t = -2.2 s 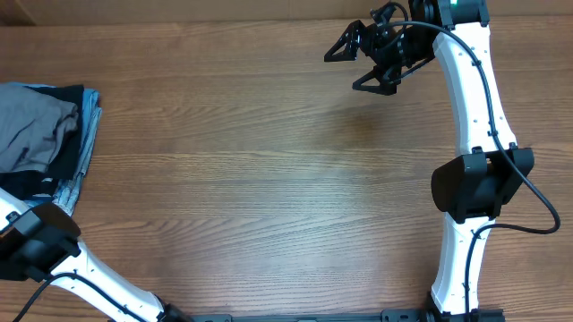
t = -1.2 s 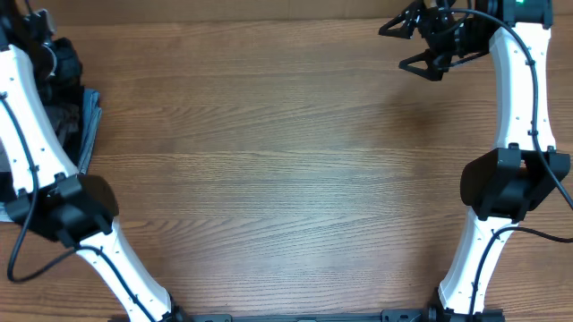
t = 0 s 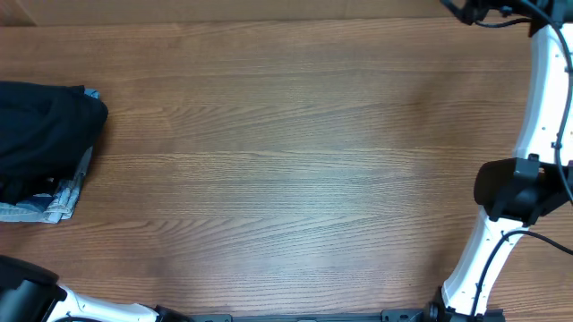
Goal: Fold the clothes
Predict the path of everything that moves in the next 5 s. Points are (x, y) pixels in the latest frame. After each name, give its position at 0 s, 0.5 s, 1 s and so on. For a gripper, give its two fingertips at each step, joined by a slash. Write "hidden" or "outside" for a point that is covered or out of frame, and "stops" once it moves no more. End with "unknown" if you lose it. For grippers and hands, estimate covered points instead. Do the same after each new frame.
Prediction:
dark navy folded garment: (45, 134) (45, 136) (45, 139) (47, 143) (45, 131) (39, 96) (33, 75) (29, 101) (23, 122) (22, 131) (22, 132)
robot's left gripper: (5, 176)/(8, 173) outside outside outside/(25, 154) outside/(26, 163) (29, 144)/(29, 143) outside outside outside outside outside
robot's right gripper: outside outside/(387, 13) outside/(400, 13) outside/(406, 18) outside/(405, 21) outside/(406, 14) outside/(406, 21) outside/(405, 13) outside outside outside/(392, 2)

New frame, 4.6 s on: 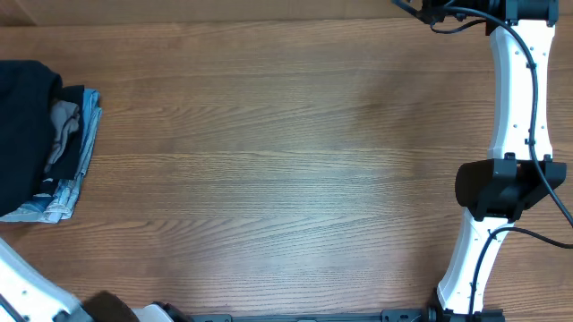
robot's left gripper: outside outside outside (137, 47)/(138, 47) (117, 36)/(150, 37) (96, 26)/(143, 26) (42, 217)/(126, 212) (135, 251)/(187, 248) (140, 233)/(187, 224) (146, 221)/(197, 220) (111, 214)/(165, 202)
robot's right gripper: outside outside/(392, 5) outside/(392, 5) (404, 33)/(443, 47) (453, 5)/(494, 8) (453, 14)/(487, 15) (492, 137)/outside (425, 206)/(476, 206) (406, 187)/(455, 177) (398, 205)/(443, 196) (395, 199)/(439, 192)

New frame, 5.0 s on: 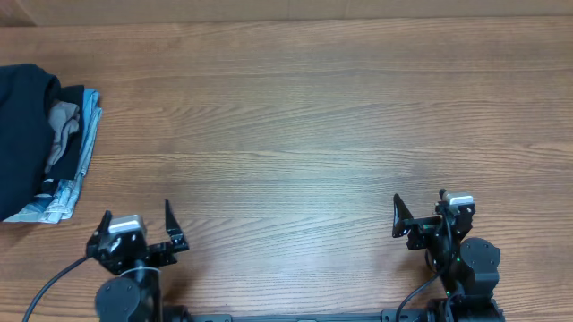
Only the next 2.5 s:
robot's left gripper: (111, 214)/(165, 202) (126, 205)/(175, 194) stops

